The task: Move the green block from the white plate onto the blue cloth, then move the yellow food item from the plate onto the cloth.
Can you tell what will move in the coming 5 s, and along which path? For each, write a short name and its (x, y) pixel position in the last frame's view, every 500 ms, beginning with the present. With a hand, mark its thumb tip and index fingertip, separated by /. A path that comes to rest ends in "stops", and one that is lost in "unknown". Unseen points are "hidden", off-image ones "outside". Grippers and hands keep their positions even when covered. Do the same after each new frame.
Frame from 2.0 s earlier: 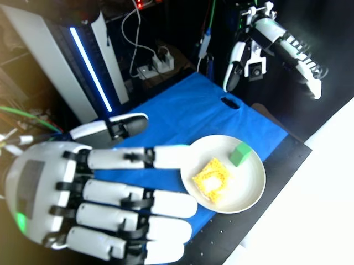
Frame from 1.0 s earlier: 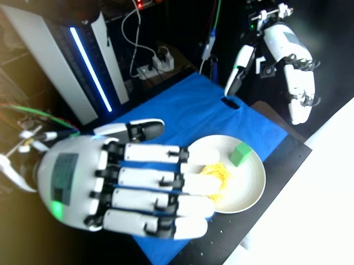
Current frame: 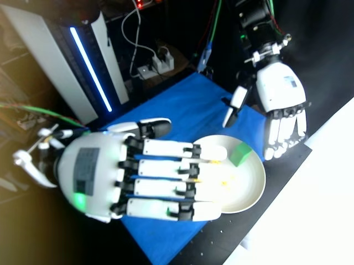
green block: (241, 154) (241, 154) (240, 154) (238, 153) (239, 148) (241, 135) (233, 120) (209, 107) (197, 103) (201, 110) (201, 113)
left robot hand: (169, 125)/(225, 153) (170, 127)/(225, 152) (170, 127)/(225, 150) (171, 127)/(226, 150) (172, 127)/(226, 149) (173, 125)/(226, 146) (173, 123)/(225, 146) (171, 123)/(225, 145) (175, 128)/(225, 145) (177, 126)/(227, 142) (178, 126)/(227, 142)
right robot hand: (226, 126)/(268, 158) (222, 136)/(260, 168) (223, 142)/(255, 172) (227, 144)/(245, 166) (230, 144)/(243, 158) (230, 132)/(244, 145) (222, 117)/(231, 129) (201, 100)/(203, 108) (191, 96)/(191, 104) (195, 102)/(196, 113) (196, 106)/(197, 118)

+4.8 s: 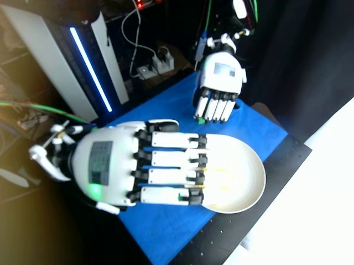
green block: (201, 113) (200, 114) (198, 116) (201, 121) stops
left robot hand: (178, 126)/(227, 142) (178, 126)/(227, 143) (178, 126)/(228, 142) (177, 124)/(228, 141) (177, 127)/(230, 145) (188, 134)/(249, 156) (197, 141)/(261, 165) (198, 151)/(259, 172) (196, 162)/(259, 173) (199, 166)/(261, 179) (201, 169)/(258, 181)
right robot hand: (196, 106)/(197, 118) (196, 107)/(196, 118) (194, 106)/(194, 118) (185, 101)/(190, 124) (181, 93)/(195, 124) (202, 94)/(241, 118) (224, 96)/(287, 111) (236, 94)/(316, 106) (236, 93)/(324, 105) (238, 91)/(329, 99) (235, 91)/(326, 98)

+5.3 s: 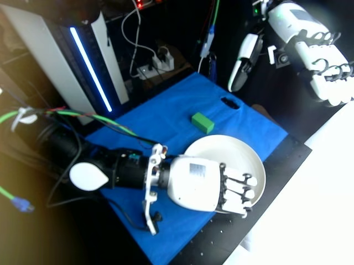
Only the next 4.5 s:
white plate: (223, 174) (229, 176) (232, 177) stops
left robot hand: (202, 171)/(255, 182) (209, 174)/(242, 181) (213, 168)/(236, 172) (213, 150)/(240, 152) (194, 120)/(222, 116) (186, 114)/(213, 106) (182, 116)/(207, 104) (177, 117)/(205, 104) (170, 118)/(210, 109) (164, 119)/(215, 113)
right robot hand: (232, 91)/(323, 98) (233, 91)/(322, 98) (234, 92)/(321, 101) (235, 95)/(320, 107) (236, 97)/(316, 113) (234, 98)/(313, 116) (233, 99)/(311, 118) (227, 96)/(303, 112) (216, 88)/(287, 97) (207, 81)/(275, 84)

